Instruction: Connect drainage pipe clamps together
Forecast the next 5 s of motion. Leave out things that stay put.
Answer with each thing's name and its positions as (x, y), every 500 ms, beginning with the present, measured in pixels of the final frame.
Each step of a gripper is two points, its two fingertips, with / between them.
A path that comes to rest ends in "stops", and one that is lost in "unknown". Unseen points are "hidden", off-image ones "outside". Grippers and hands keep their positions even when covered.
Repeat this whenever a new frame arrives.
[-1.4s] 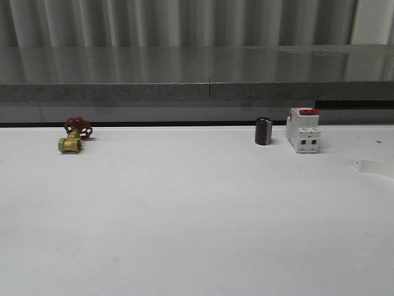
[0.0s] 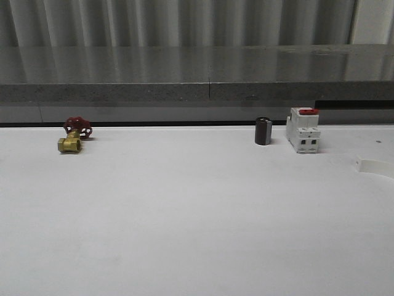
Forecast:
white half-ring pipe clamp: hidden hidden hidden hidden hidden (0, 141) (50, 136) (135, 165) (154, 182) (155, 186) (155, 188)
robot's left gripper: outside outside outside outside outside outside (13, 139)/(23, 137) (119, 174)/(129, 173) (129, 186)/(139, 185) (114, 185)/(154, 183) (53, 90)/(95, 87)

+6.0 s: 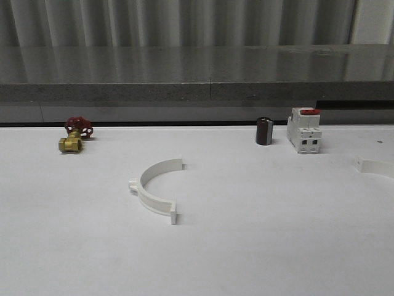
white half-ring pipe clamp: (390, 178) (390, 178) (390, 178) (390, 178) (387, 177) (384, 175) (380, 174) (312, 177) (243, 181) (207, 184) (206, 184)
robot's right gripper: outside outside outside outside outside outside outside (279, 151)/(294, 153) (235, 177)/(249, 178) (221, 185)/(235, 186) (219, 184)/(233, 186)

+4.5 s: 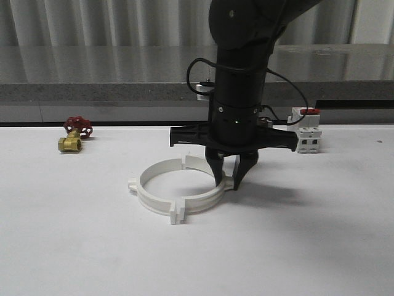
robot's right gripper: (221, 185)/(235, 186) (219, 184)/(233, 186) (210, 182)/(234, 185) (218, 118)/(243, 120) outside outside outside outside outside outside outside

